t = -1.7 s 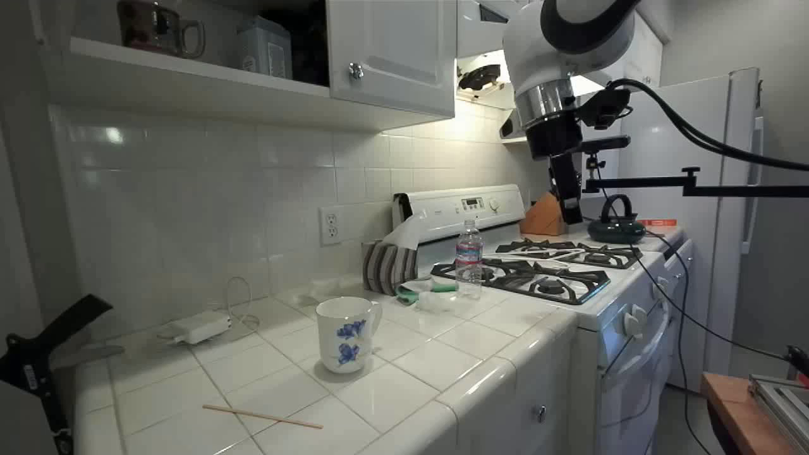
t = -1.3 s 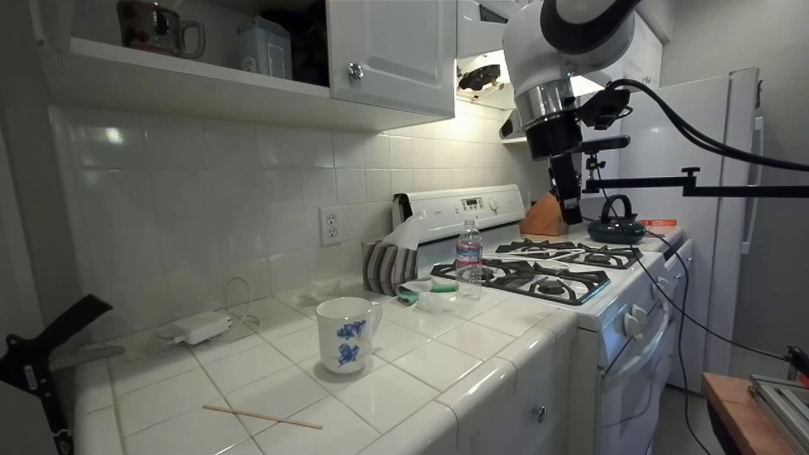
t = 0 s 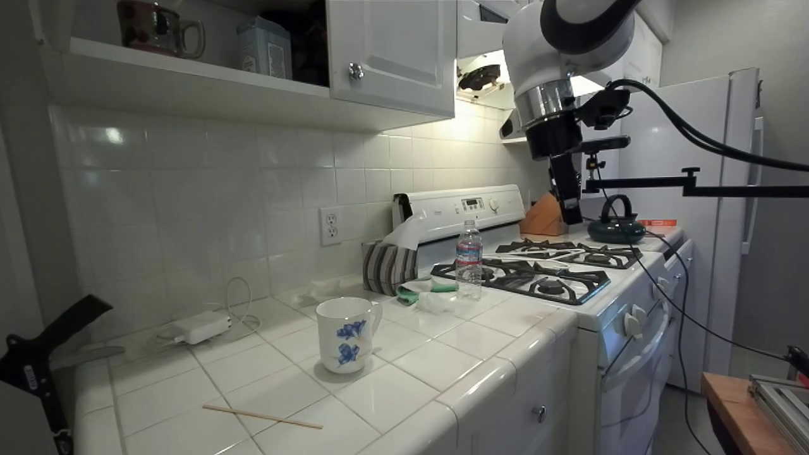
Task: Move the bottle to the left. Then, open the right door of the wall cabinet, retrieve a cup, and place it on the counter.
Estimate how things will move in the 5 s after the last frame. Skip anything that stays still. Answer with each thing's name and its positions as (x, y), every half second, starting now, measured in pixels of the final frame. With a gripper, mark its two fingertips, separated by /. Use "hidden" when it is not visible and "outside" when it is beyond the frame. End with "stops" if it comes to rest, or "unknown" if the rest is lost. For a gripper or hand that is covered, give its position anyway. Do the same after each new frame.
gripper: (571, 221)/(574, 224) (568, 221)/(571, 224) (518, 209)/(506, 213) (495, 210)/(472, 215) (495, 214)/(469, 218) (487, 215)/(462, 218) (481, 222)/(462, 225) (475, 225)/(466, 227) (475, 222)/(462, 224) (474, 223)/(466, 225) (482, 216)/(477, 219)

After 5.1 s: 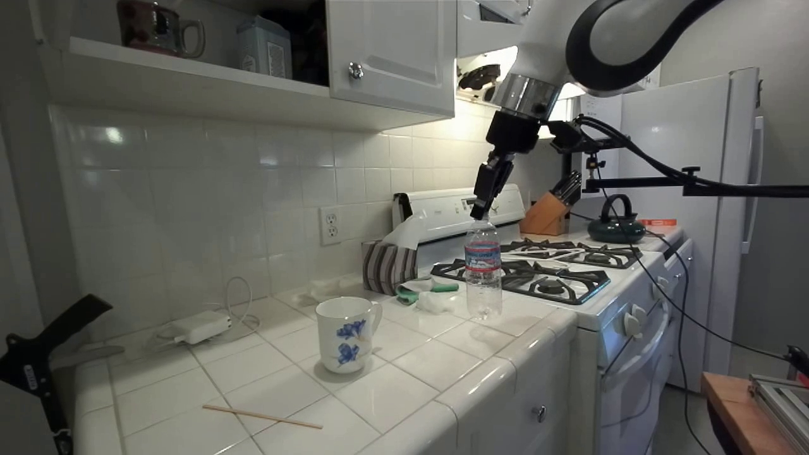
clear plastic water bottle: (483, 268) (445, 266) (421, 279) (412, 284) (403, 288) (408, 290) stops
gripper: (480, 215)/(476, 218) (445, 213)/(441, 217) (420, 227)/(415, 230) (406, 232)/(400, 235) (404, 231)/(398, 234) (409, 228)/(395, 233) (415, 211)/(394, 216) (421, 148)/(397, 141) (439, 51)/(407, 28) (434, 32)/(398, 10) (422, 14)/outside

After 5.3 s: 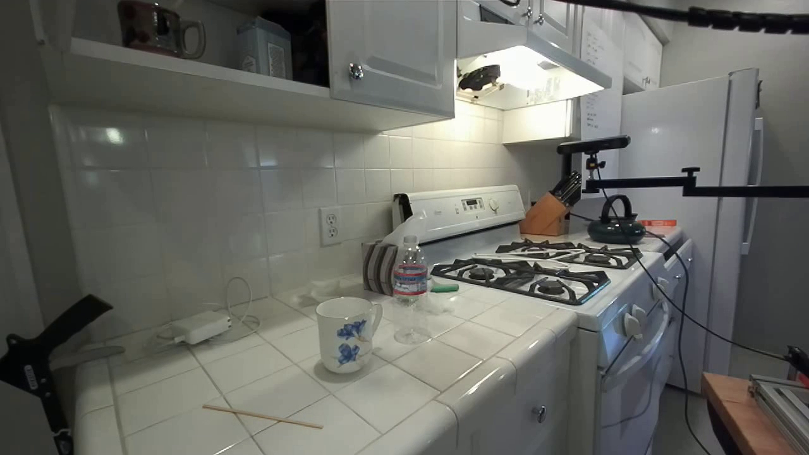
gripper: outside outside outside outside outside outside/(339, 1) (377, 2)/(330, 6) outside (372, 4)/(327, 6) outside outside

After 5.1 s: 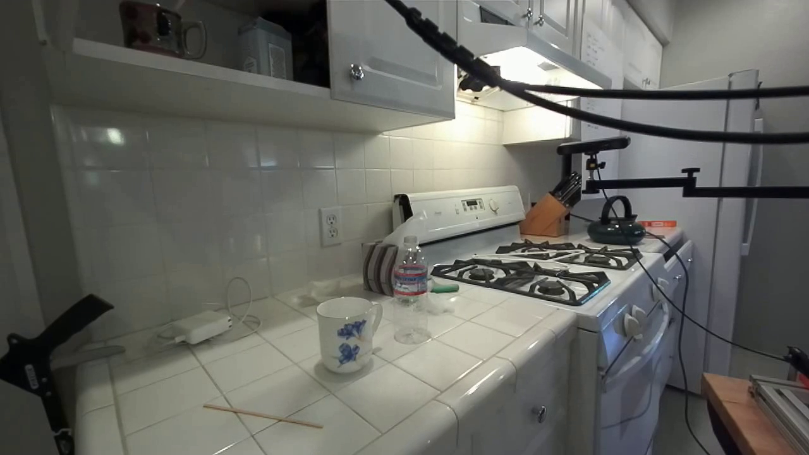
white cabinet door with knob: (393, 54) (393, 54) (393, 54) (393, 54) (393, 54) (393, 54) (393, 54) (394, 54) (396, 54) (400, 54) (415, 52)
gripper: outside outside outside outside (384, 3)/(336, 6) (375, 7)/(328, 11) (373, 14)/(327, 20) (376, 12)/(330, 18) (377, 12)/(331, 17) (386, 6)/(339, 11) outside

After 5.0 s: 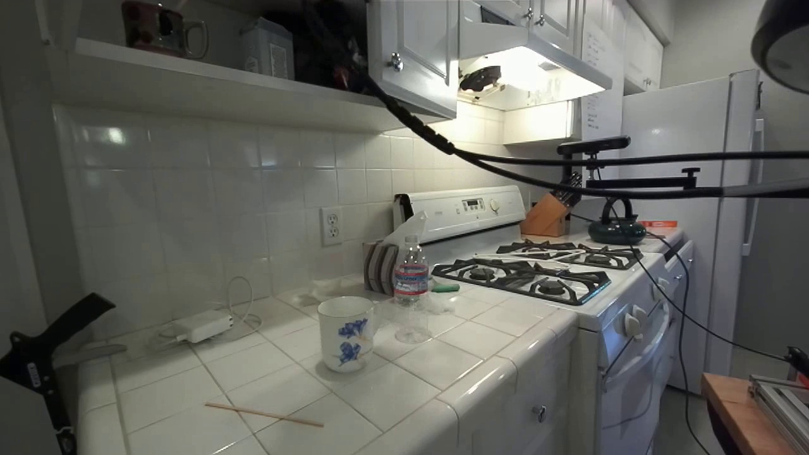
white cabinet door with knob: (415, 52) (464, 49) (527, 49) (532, 52) (519, 48) (517, 48) (524, 50) (530, 52) stops
gripper: outside outside outside (741, 15)/(669, 42) (624, 13)/(559, 26) (540, 1)/outside (534, 29)/(493, 6) (551, 39)/(510, 15) (540, 20)/outside (507, 26)/(467, 6) (431, 27)/(396, 10)

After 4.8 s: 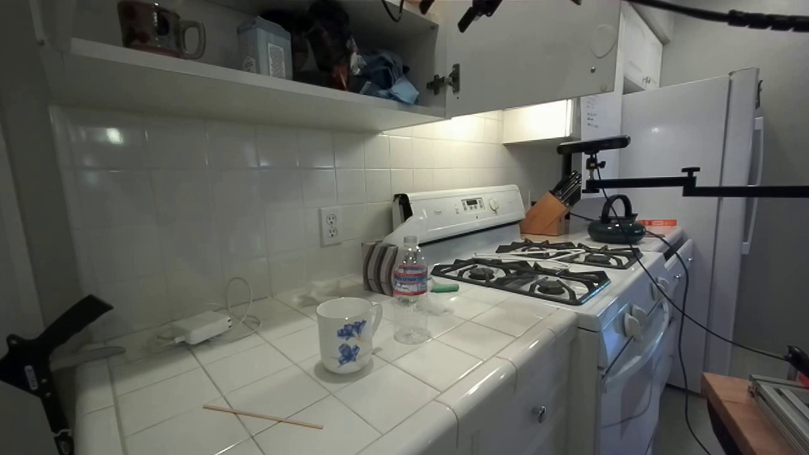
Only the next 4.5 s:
gripper: (460, 28)/(424, 11) (402, 22)/(365, 5) (396, 24)/(360, 7) (367, 49)/(331, 37) (356, 44)/(323, 35) (339, 56)/(306, 49) (321, 81)/(293, 75) (311, 58)/(299, 55) (316, 46)/(314, 46) (322, 59)/(301, 54)

